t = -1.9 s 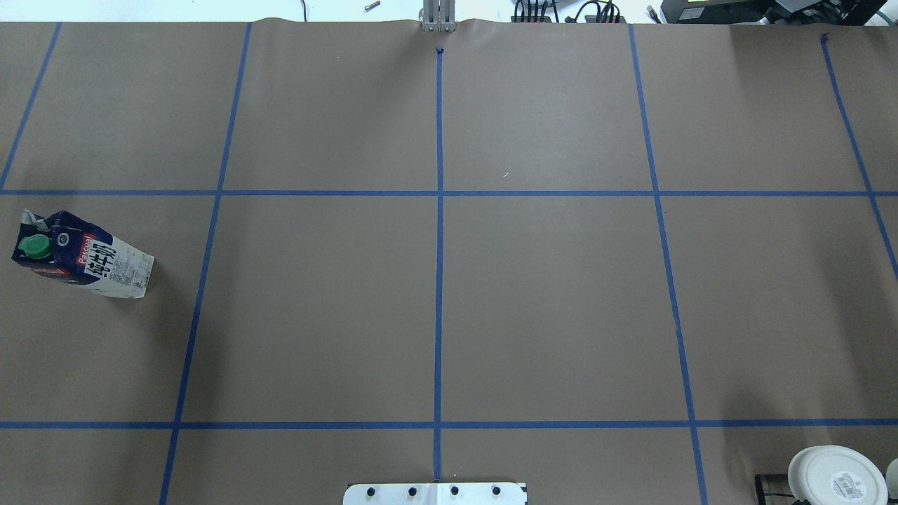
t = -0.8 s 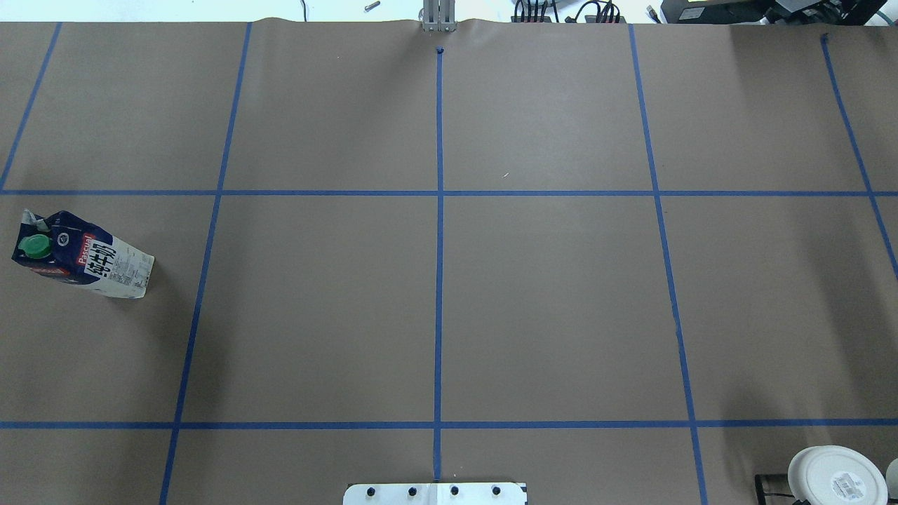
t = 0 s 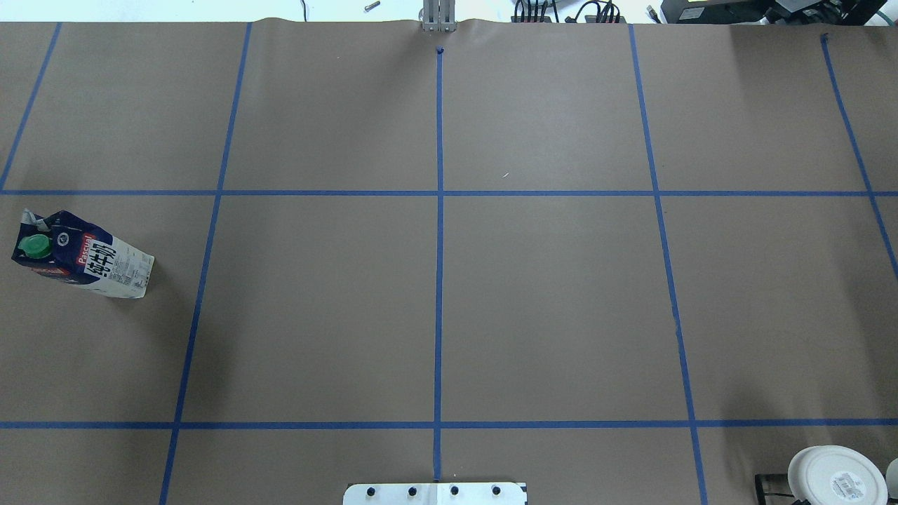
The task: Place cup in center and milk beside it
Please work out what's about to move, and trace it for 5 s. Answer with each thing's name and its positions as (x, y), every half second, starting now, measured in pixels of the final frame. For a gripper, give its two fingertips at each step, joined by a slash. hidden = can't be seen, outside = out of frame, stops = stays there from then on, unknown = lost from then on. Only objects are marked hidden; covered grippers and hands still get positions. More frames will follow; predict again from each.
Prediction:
white mug: hidden hidden hidden hidden (885, 257) (806, 207) (645, 172) (515, 213) (457, 256) (436, 283) (436, 283)
robot's right gripper: outside outside outside outside outside (856, 187)/(858, 186) (666, 159)/(668, 159) (528, 209)/(531, 209) (470, 267)/(473, 267) (451, 283)/(457, 284) (426, 245)/(470, 252)

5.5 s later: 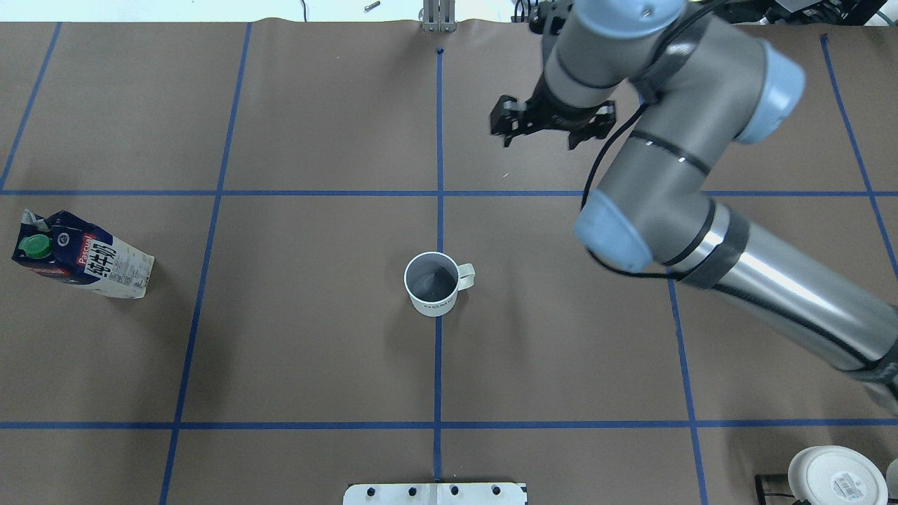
blue and white milk carton: (84, 257) (84, 257) (84, 257) (84, 257) (84, 257) (84, 257) (94, 252) (150, 233) (279, 238) (365, 264) (373, 277)
robot's left gripper: outside outside outside outside/(32, 227) (25, 239)/(83, 247) (54, 243)/(95, 249) (65, 239)/(95, 244) (107, 216)/(136, 219) (267, 221)/(297, 220) (349, 245)/(378, 244) (357, 260)/(386, 259)
robot's right gripper: (503, 147)/(562, 150) (689, 106)/(744, 94) (882, 149)/outside outside outside outside stops

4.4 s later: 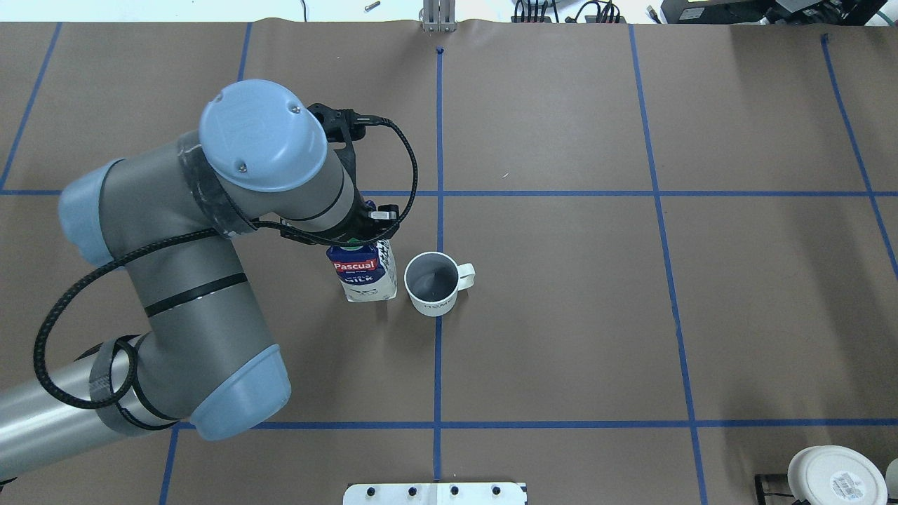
blue and white milk carton: (363, 261) (372, 275) (376, 284) stops
robot's left gripper: (343, 241)/(373, 239) (355, 258)/(384, 257) (339, 250)/(395, 251) (255, 189)/(323, 201) (53, 118)/(118, 147) outside outside outside stops

